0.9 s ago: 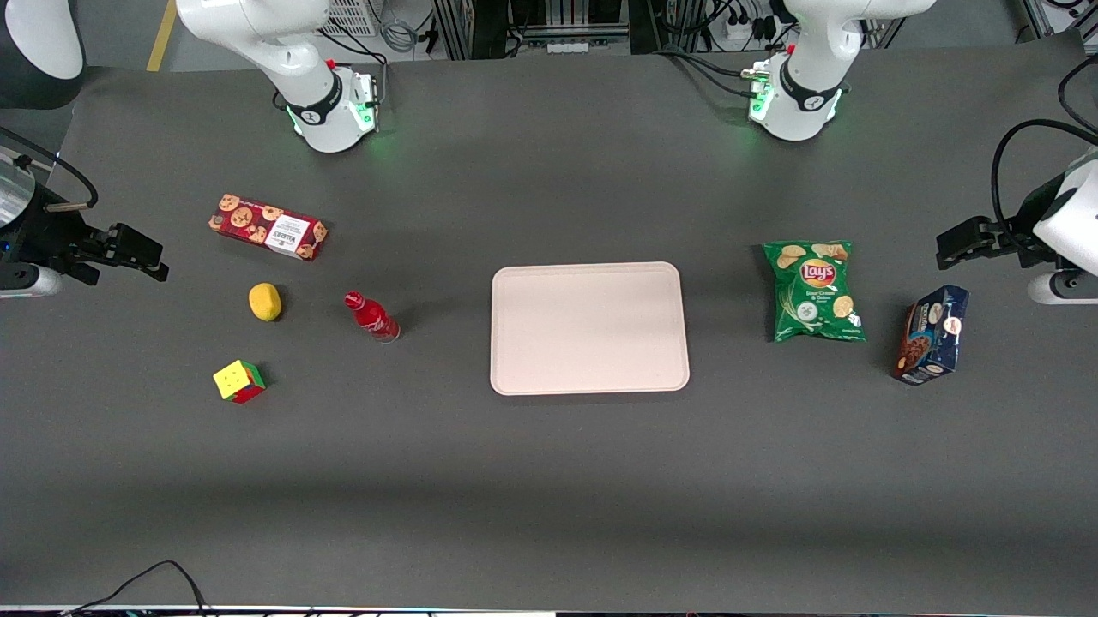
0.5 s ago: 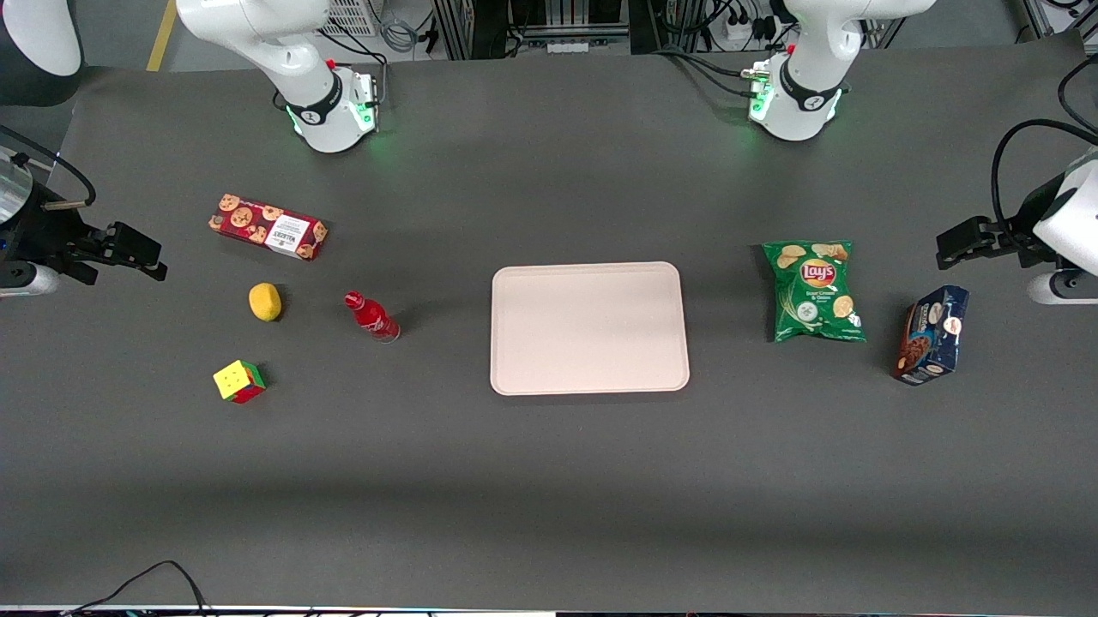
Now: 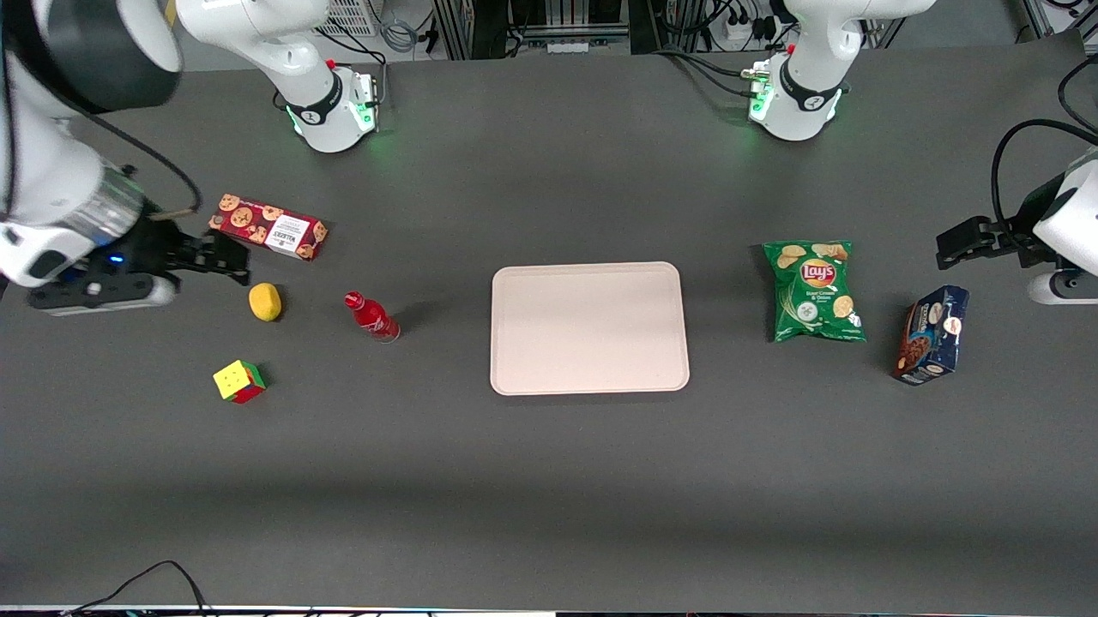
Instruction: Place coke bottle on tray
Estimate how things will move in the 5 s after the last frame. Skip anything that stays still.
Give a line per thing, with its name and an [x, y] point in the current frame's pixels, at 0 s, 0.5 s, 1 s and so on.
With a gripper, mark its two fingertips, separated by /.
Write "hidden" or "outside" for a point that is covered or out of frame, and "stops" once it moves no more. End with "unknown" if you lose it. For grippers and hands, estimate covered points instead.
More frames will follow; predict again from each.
red coke bottle: [372, 317] [372, 317] [372, 317] [372, 317] [372, 317] [370, 315] [368, 311] [395, 311] [440, 311] [486, 314] [526, 339]
gripper: [181, 287]/[245, 280] [303, 304]/[361, 299] [331, 315]/[382, 311] [337, 307]/[386, 302] [333, 308]/[380, 304] [344, 308]/[375, 305] [353, 306]/[370, 304] [319, 284]/[339, 283] [372, 268]/[393, 267] [470, 297]/[491, 297] [516, 325]/[534, 327]

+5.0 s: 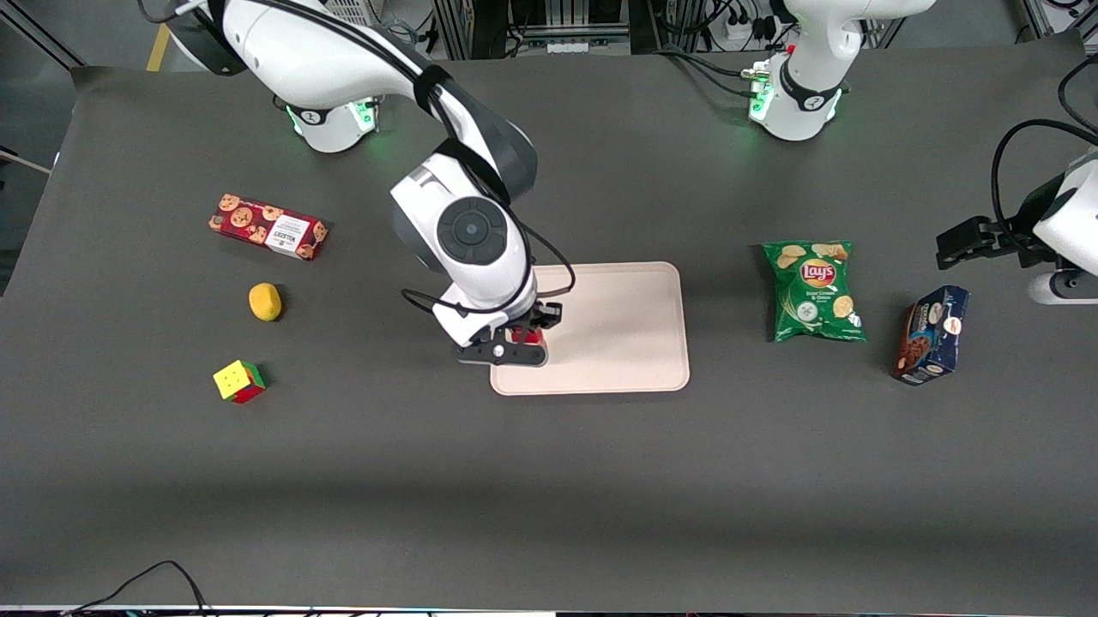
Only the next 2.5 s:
gripper: [516, 326]/[535, 327] [519, 333]/[537, 334] [519, 333]/[539, 335] [500, 335]/[551, 339] [389, 342]/[445, 348] [224, 295]/[283, 296]

